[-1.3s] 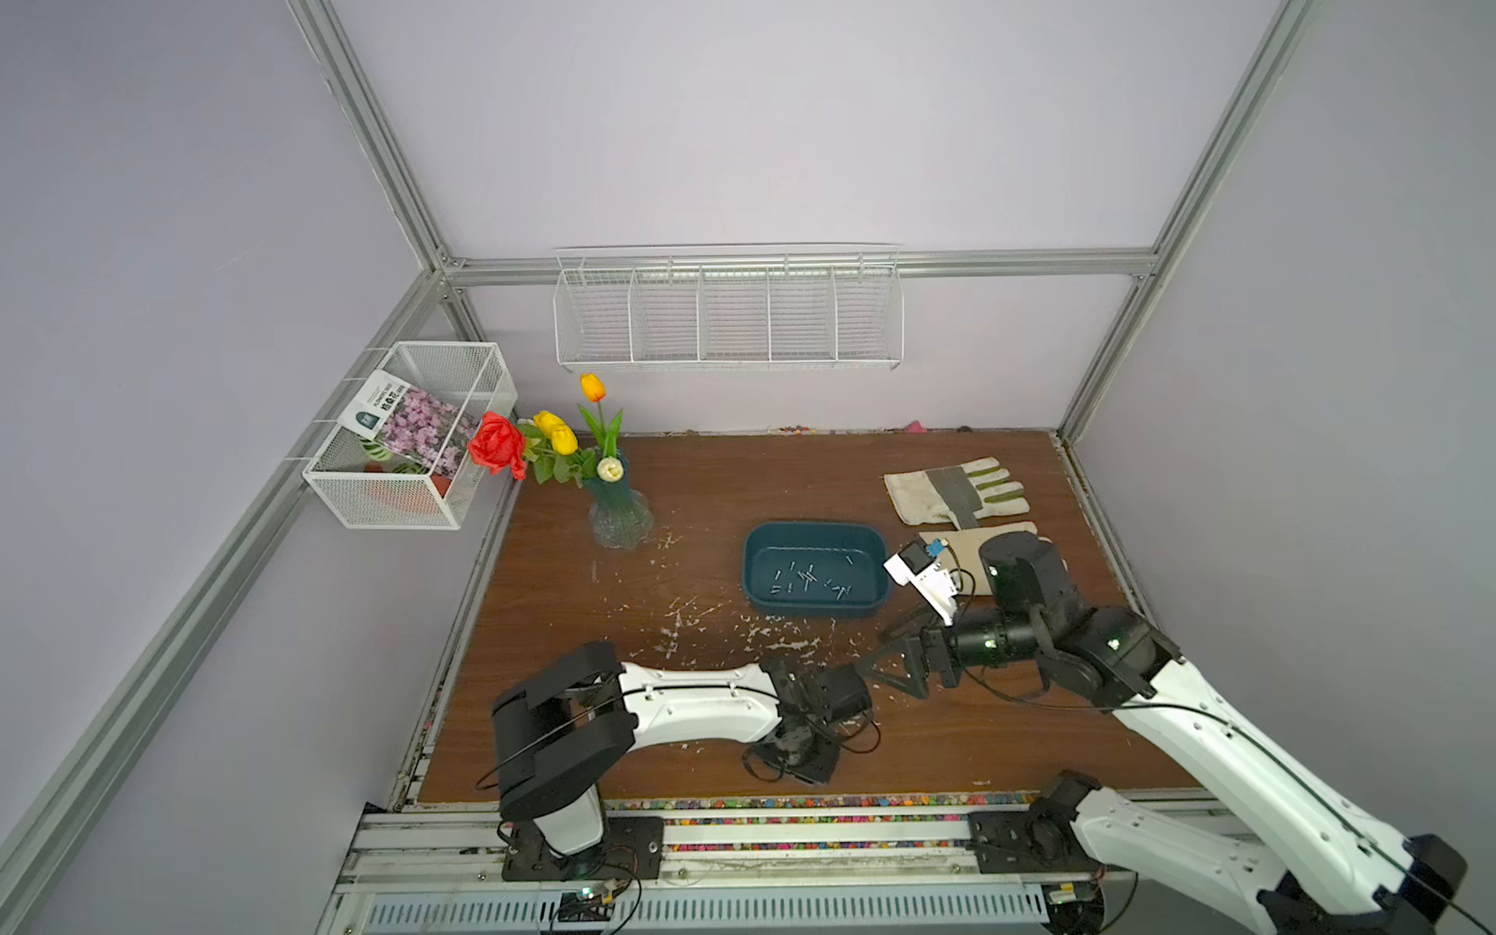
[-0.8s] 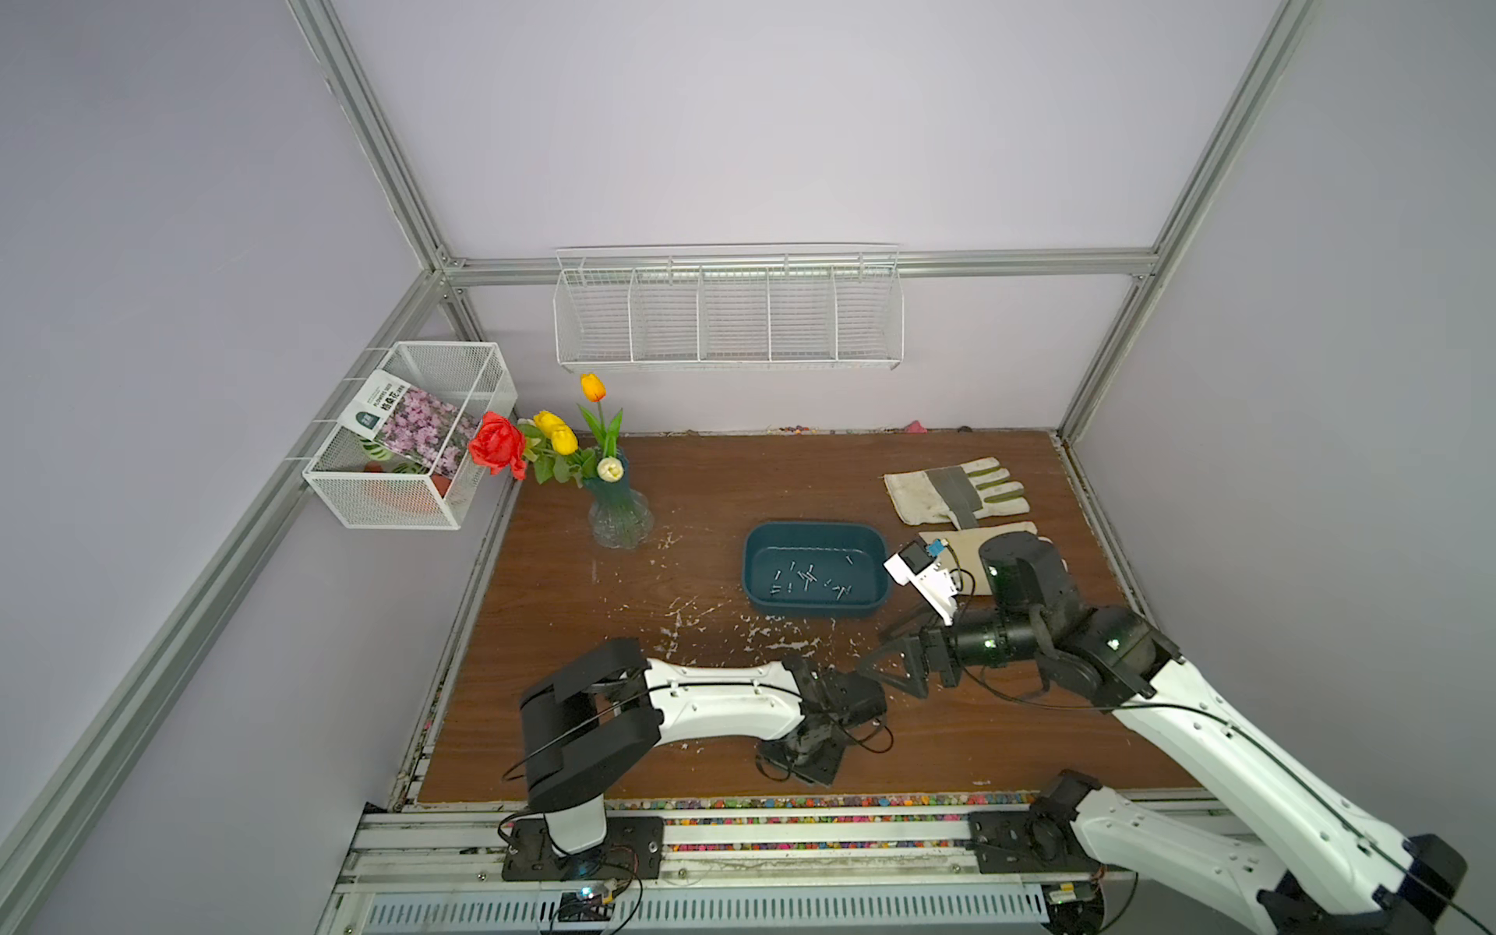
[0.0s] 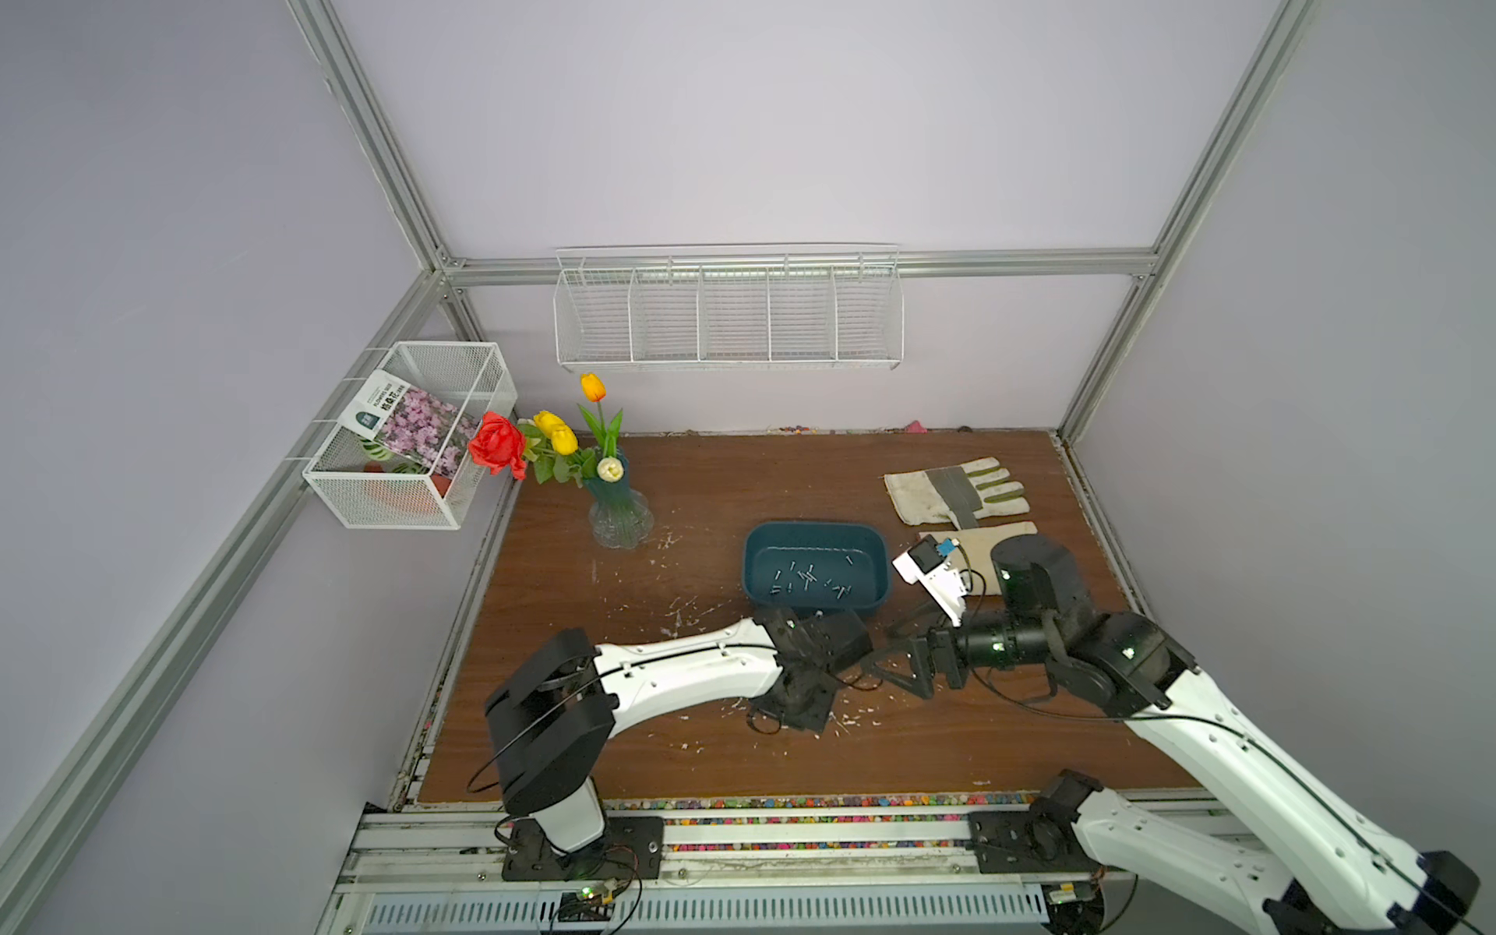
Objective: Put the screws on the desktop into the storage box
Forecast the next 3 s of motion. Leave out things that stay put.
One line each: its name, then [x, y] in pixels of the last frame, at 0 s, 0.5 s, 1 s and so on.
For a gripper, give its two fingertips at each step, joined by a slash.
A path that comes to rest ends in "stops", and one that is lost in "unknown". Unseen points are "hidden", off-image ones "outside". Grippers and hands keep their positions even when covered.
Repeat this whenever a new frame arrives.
left gripper: [813, 704]/[806, 701] [792, 594]/[785, 591] [799, 568]/[788, 566] [778, 568]/[783, 540] [712, 576]/[711, 548] [662, 561]/[654, 538] [628, 576]/[620, 554]
right gripper: [865, 666]/[888, 633] [874, 643]/[907, 610] [884, 617]/[921, 596] [886, 612]/[926, 594] [912, 600]/[941, 582] [970, 591]/[975, 566] [962, 590]/[965, 562]

